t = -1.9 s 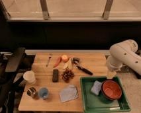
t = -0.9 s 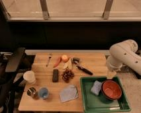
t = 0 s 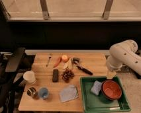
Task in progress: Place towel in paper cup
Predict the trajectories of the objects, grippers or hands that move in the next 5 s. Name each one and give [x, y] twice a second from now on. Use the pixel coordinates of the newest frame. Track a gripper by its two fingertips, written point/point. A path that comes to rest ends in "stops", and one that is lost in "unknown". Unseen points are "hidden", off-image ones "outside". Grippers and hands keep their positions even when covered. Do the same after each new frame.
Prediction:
robot's right gripper: [108, 80]/[105, 67] [106, 78]/[102, 65] [92, 79]/[86, 66] [83, 85]/[75, 72] [83, 85]/[74, 73] [80, 92]/[71, 81] [76, 97]/[68, 86] [74, 100]/[65, 89] [72, 101]/[64, 91] [72, 103]/[63, 93] [71, 103]/[64, 94]

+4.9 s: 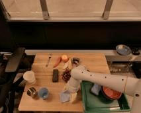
light blue-grey towel: [69, 94] [68, 95] [67, 90] [63, 81] [57, 80] [55, 79] [44, 77] [29, 76] [23, 76] [24, 76] [26, 76]
robot's right gripper: [71, 103]/[63, 93] [68, 99]/[66, 97] [68, 94]/[67, 93] [63, 83]/[62, 82] [58, 82]/[57, 81] [57, 82]/[56, 81] [44, 79]/[43, 78] [30, 75]/[29, 75] [25, 79]/[18, 74] [28, 80]/[20, 75] [32, 81]/[22, 73]

